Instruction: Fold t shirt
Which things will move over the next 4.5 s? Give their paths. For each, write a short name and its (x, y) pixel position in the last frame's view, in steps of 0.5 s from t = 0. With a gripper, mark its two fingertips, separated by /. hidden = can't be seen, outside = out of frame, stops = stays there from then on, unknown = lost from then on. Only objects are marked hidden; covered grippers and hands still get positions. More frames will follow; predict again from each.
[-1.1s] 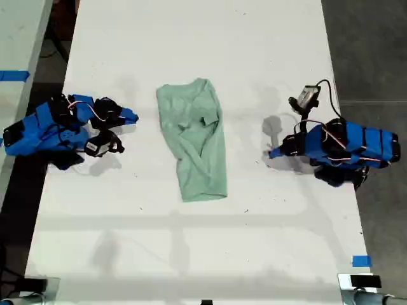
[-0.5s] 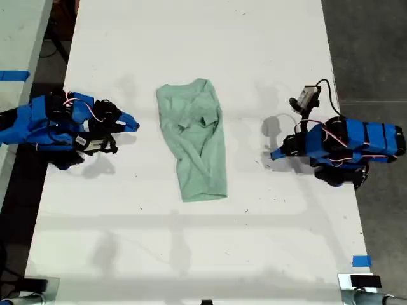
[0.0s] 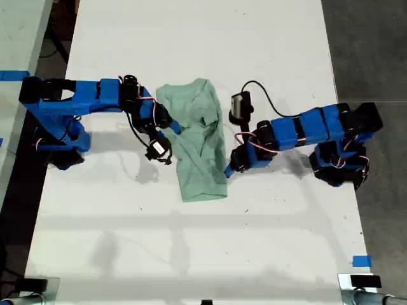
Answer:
green t-shirt: (196, 136) (195, 136) (195, 137) (192, 138) (190, 139) (191, 139) (188, 131) (182, 119) (174, 107) (167, 94)
robot's left gripper: (166, 137)/(175, 134) (174, 157)/(185, 156) (177, 163)/(188, 163) (179, 164)/(180, 164) (180, 164)/(180, 164) (181, 164)/(181, 164) (182, 148)/(183, 148) (159, 113)/(159, 113) (155, 83)/(155, 82) (155, 81)/(155, 81)
robot's right gripper: (241, 170)/(231, 172) (234, 175)/(224, 177) (238, 175)/(229, 176) (228, 184)/(217, 186) (223, 191)/(210, 194) (221, 191)/(220, 191) (207, 160)/(206, 160) (195, 105)/(194, 105) (190, 69)/(190, 69) (198, 76)/(198, 76)

